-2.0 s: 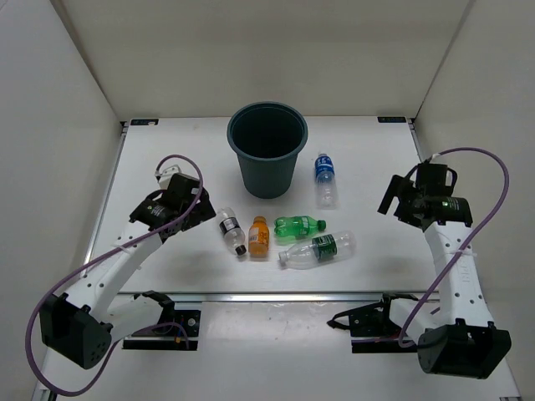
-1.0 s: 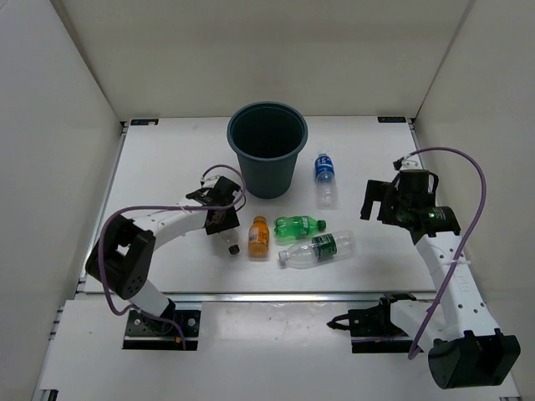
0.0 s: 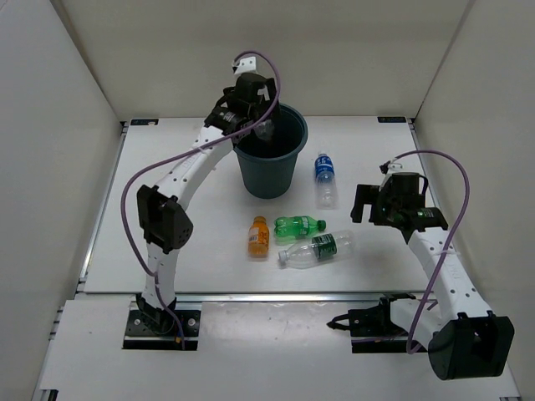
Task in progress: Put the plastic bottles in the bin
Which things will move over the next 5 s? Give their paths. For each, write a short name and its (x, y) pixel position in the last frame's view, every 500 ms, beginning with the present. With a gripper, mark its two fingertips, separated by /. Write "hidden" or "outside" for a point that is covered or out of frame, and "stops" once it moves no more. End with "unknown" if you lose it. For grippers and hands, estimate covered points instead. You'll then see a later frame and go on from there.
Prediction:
small clear bottle with black label: (264, 127) (281, 154) hidden hidden hidden hidden hidden hidden hidden hidden hidden
clear bottle with blue label: (325, 180) (325, 180) (325, 180) (326, 159) (310, 101) (259, 127) (262, 159) stops
orange bottle: (258, 237) (258, 237) (258, 237) (258, 237) (258, 237) (258, 237) (258, 237) (258, 237) (251, 230) (259, 139) (268, 138)
robot's left gripper: (247, 110)/(275, 105) (200, 134)/(232, 128) (179, 233)/(206, 221) (179, 240)/(205, 226) (187, 241)/(212, 229) (190, 239)/(216, 229) (223, 223)/(251, 219) (244, 231)/(269, 232) (243, 237)/(264, 238) (236, 139)/(260, 139) (249, 119)/(278, 119)
robot's right gripper: (352, 213)/(381, 215) (334, 191)/(360, 191) (319, 178)/(343, 176) (327, 178)/(339, 177) (301, 114)/(315, 108) (257, 134)/(276, 122) (330, 136)/(361, 131) (377, 203)/(406, 213) (374, 208)/(403, 217) (344, 228)/(371, 235) (345, 230)/(370, 243)

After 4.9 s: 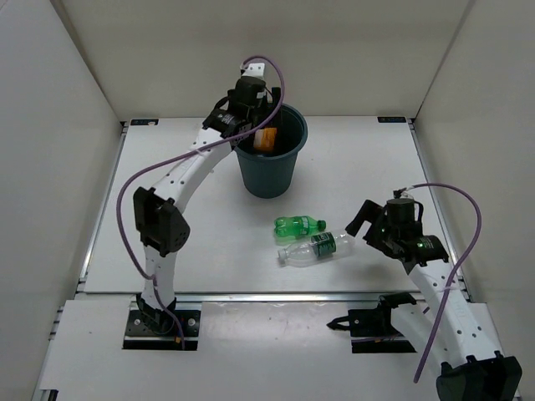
orange bottle: (266, 136) (278, 150) (281, 155) (280, 156) (280, 156) (280, 156) (280, 156) hidden hidden hidden hidden
large clear bottle with green label: (317, 249) (317, 249) (315, 247) (313, 245) (329, 226) (319, 157) (282, 123) (274, 127) (270, 131) stops
robot's left gripper: (250, 116)/(279, 115) (201, 127)/(235, 124) (159, 210)/(190, 203) (158, 212)/(189, 205) (157, 212)/(188, 204) (162, 213)/(192, 205) (173, 240)/(201, 230) (182, 241)/(210, 234) (214, 209)/(242, 214) (273, 215)/(290, 236) (284, 211)/(299, 233)
robot's right gripper: (347, 228)/(372, 241) (337, 233)/(359, 251) (332, 231)/(350, 252) (336, 232)/(347, 248) (357, 215)/(365, 230) (354, 136)/(370, 146) (293, 70)/(314, 71) (285, 86)/(316, 84) (371, 153)/(400, 162) (387, 206)/(413, 221) (378, 213)/(404, 227)

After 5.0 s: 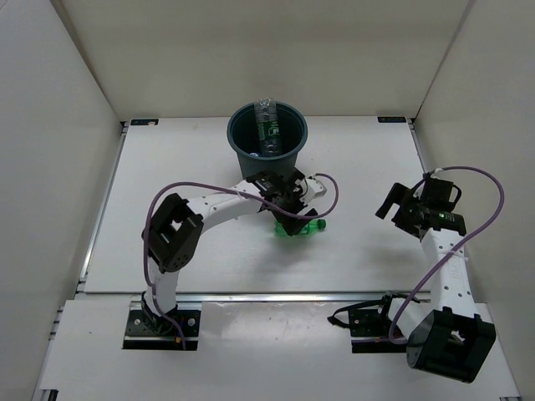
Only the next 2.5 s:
large clear bottle with green label: (268, 130) (268, 130) hidden (269, 130) (275, 130) (283, 131)
green bottle: (299, 226) (300, 215) (310, 128) (253, 95) (255, 119) (258, 140)
robot's left gripper: (284, 211)/(299, 233) (289, 221)/(301, 238) (309, 155)/(327, 167) (240, 106)/(263, 107) (216, 125)/(248, 125) (123, 224)/(154, 209)
robot's right gripper: (378, 213)/(404, 227) (380, 212)/(406, 226) (387, 206)/(413, 221) (385, 206)/(411, 220) (385, 202)/(413, 214) (380, 207)/(407, 219)

